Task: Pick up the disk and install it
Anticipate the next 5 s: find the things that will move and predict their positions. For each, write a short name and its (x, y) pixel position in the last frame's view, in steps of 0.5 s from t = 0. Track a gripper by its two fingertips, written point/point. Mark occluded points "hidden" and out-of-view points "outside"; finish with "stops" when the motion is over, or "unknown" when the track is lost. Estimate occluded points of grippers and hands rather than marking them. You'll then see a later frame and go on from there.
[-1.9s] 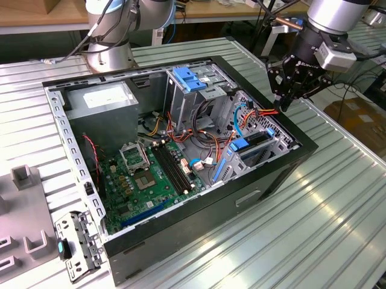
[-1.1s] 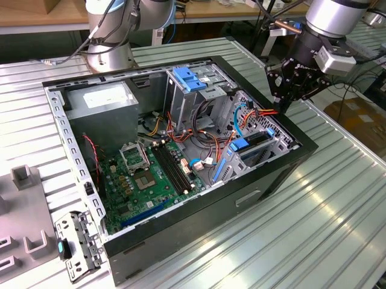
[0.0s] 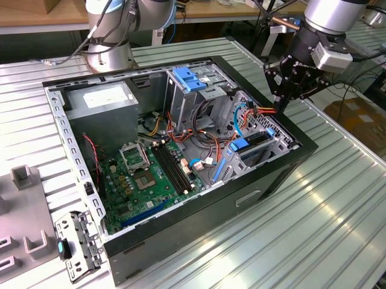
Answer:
gripper: (279, 107)/(281, 107) (275, 108)/(278, 109) (273, 109)/(276, 109) (271, 109)/(274, 110) stops

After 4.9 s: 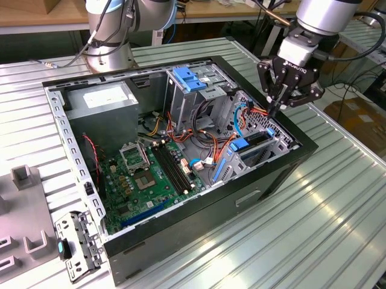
gripper: (271, 111)/(274, 113) (271, 111)/(274, 113) (271, 112)/(273, 113) (268, 113)/(271, 115) (267, 113)/(270, 115) (262, 117)/(264, 119) (262, 117)/(264, 119) (262, 117)/(264, 119) (262, 118)/(264, 120) (261, 120)/(264, 122) (262, 123)/(264, 126)

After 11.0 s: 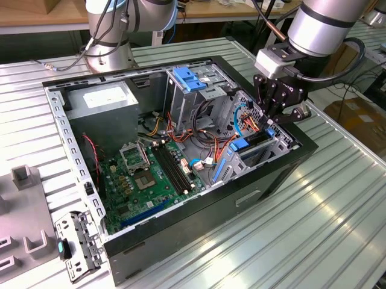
gripper: (263, 126)/(263, 126) (263, 126)/(263, 126) (262, 126)/(262, 127) (264, 122)/(264, 122) (264, 120)/(264, 120) (262, 119)/(262, 119) (264, 112)/(265, 112) (263, 107)/(263, 107) (259, 103)/(259, 103) stops

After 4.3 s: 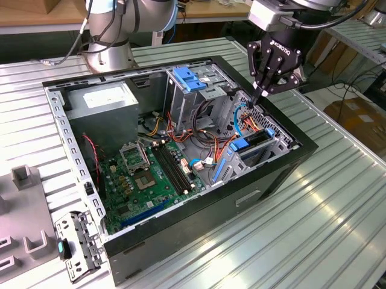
gripper: (257, 101)/(257, 101) (257, 101)/(257, 101) (254, 98)/(258, 102) (251, 96)/(259, 102) (250, 98)/(257, 104) (250, 100)/(257, 106) (247, 100)/(255, 105) (247, 102)/(252, 105) (247, 106)/(252, 109) (249, 108)/(251, 110) (249, 109)/(251, 110)

